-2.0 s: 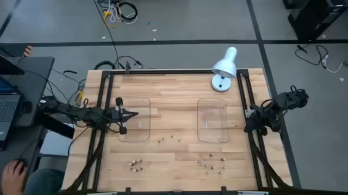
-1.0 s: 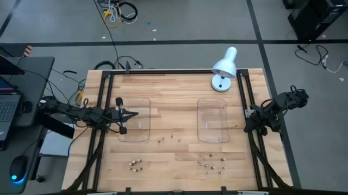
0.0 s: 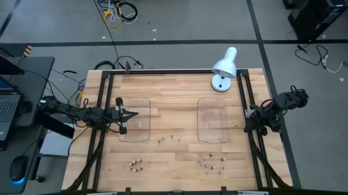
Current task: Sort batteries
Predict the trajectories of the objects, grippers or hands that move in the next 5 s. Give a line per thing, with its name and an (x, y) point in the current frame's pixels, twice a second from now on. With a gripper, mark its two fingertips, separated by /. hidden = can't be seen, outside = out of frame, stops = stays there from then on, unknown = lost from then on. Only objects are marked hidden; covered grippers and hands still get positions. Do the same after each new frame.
robot's right gripper: (244, 132)/(244, 132) (244, 132)/(244, 132) (244, 132)/(244, 132) (244, 132)/(244, 132) (244, 132)/(244, 132) (244, 132)/(244, 132) (248, 133)/(248, 133) (222, 122)/(222, 122) (213, 121)/(213, 120) (213, 120)/(213, 120) (193, 112)/(193, 112)

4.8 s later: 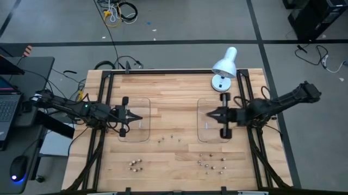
robot's left gripper: (143, 118)/(143, 118) (149, 119)/(149, 119) (154, 131)/(154, 131) (135, 151)/(135, 151) (123, 175)/(123, 175) (127, 173)/(127, 173) (129, 164)/(129, 165) stops
robot's right gripper: (205, 115)/(205, 115) (186, 112)/(186, 112) (193, 114)/(193, 114) (197, 124)/(197, 124) (203, 138)/(203, 138) (202, 135)/(202, 135) stops

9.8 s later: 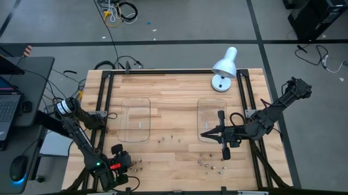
robot's left gripper: (130, 161)/(131, 166) (130, 161)/(131, 166) (130, 161)/(131, 166) (131, 161)/(131, 165) (130, 161)/(131, 166) (131, 162)/(132, 166) (131, 163)/(131, 166) (131, 164)/(131, 165) (130, 164)/(130, 165) (127, 152)/(127, 154) (126, 131)/(127, 132)

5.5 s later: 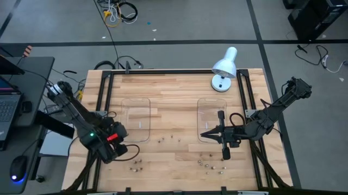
robot's left gripper: (126, 133)/(126, 135) (125, 133)/(126, 136) (125, 143)/(126, 146) (130, 171)/(131, 175) (127, 168)/(128, 171) (127, 164)/(129, 171) (129, 164)/(131, 170) (129, 165)/(130, 170) (129, 167)/(130, 168) (128, 173)/(128, 173) (127, 152)/(128, 153)

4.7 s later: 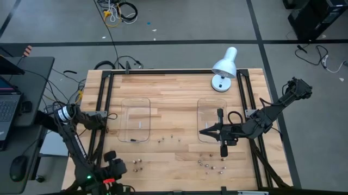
robot's left gripper: (125, 168)/(125, 169) (132, 139)/(132, 140) (129, 109)/(129, 110) (131, 112)/(132, 113) (135, 110)/(137, 114) (142, 147)/(143, 151) (134, 167)/(134, 171) (134, 161)/(134, 165) stops

